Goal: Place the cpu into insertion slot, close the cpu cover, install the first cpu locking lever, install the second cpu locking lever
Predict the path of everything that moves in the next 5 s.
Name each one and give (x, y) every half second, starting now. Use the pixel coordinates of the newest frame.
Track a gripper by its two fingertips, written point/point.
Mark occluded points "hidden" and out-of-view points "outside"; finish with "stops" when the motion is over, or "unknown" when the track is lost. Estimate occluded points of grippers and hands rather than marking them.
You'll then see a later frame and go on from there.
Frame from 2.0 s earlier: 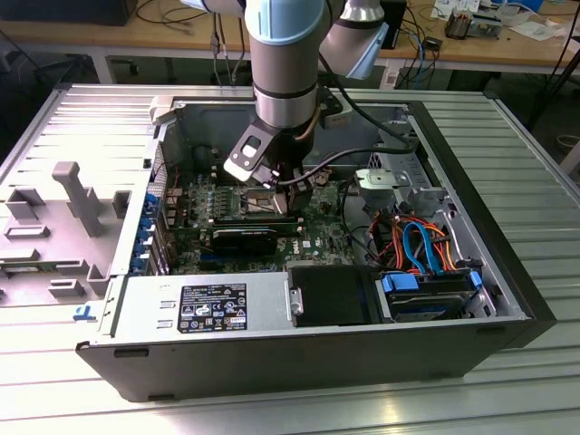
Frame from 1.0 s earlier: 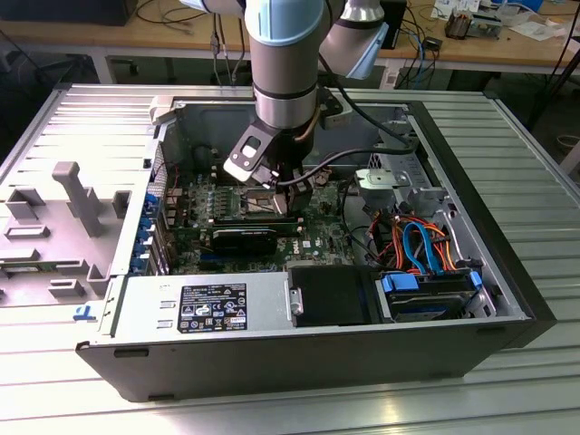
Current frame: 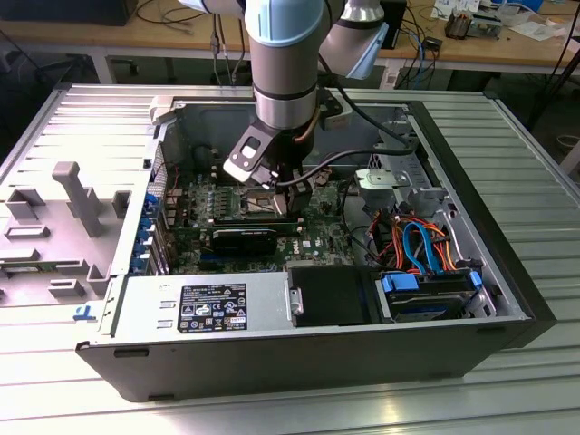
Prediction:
gripper: (292, 214)/(284, 195) (292, 214)/(284, 195) (292, 214)/(284, 195) (292, 215)/(284, 195) (292, 215)/(284, 196) (292, 215)/(284, 196) (292, 215)/(284, 196) (292, 215)/(284, 196) (280, 207)/(274, 188) stops

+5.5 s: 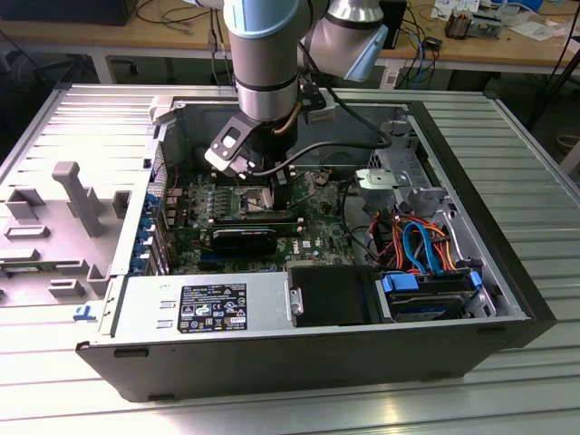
gripper: (279, 208)/(273, 189) (279, 207)/(273, 189) (279, 207)/(273, 188) (278, 205)/(273, 186) (278, 202)/(273, 184) (275, 200)/(270, 182) (272, 203)/(269, 185) (265, 207)/(263, 189) stops

